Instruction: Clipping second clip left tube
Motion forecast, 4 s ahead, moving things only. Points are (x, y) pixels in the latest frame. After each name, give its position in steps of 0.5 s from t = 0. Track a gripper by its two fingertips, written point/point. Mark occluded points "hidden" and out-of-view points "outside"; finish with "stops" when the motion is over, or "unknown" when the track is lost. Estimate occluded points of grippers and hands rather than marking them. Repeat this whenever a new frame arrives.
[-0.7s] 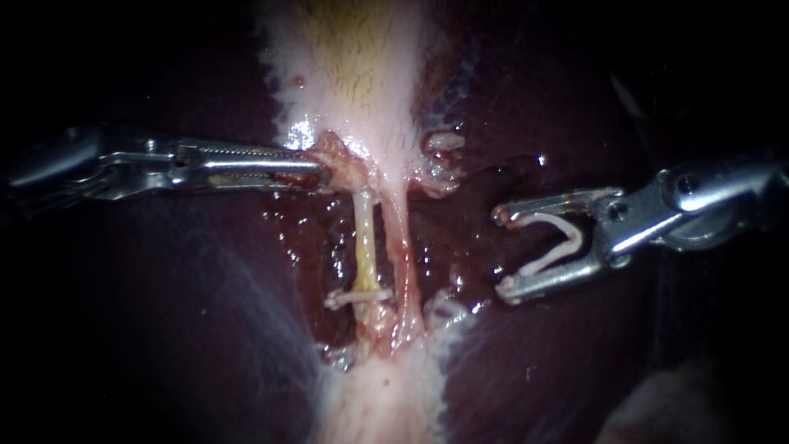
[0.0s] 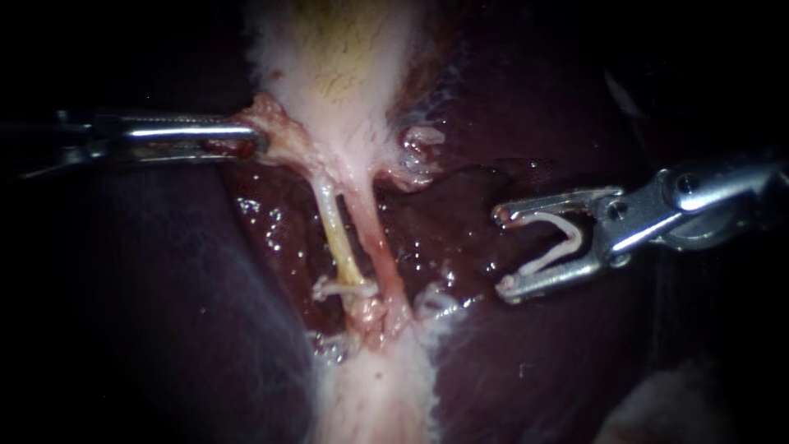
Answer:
white surgical clip: (546, 245) (481, 259) (416, 273) (386, 273) (363, 275) (341, 288) (330, 319) (322, 340) (324, 324)
yellowish tube: (337, 241) (334, 240) (331, 239) (330, 239) (330, 239) (330, 242) (324, 259) (321, 274) (329, 265)
pale gallbladder tissue: (335, 79) (332, 79) (329, 79) (328, 79) (328, 79) (328, 80) (326, 86) stops
right gripper: (496, 215)/(501, 292) (438, 229)/(435, 305) (380, 243)/(369, 317) (354, 245)/(341, 312) (332, 250)/(319, 313) (307, 263)/(299, 327) (288, 292)/(289, 360) (277, 323)/(280, 377) (281, 319)/(282, 345)

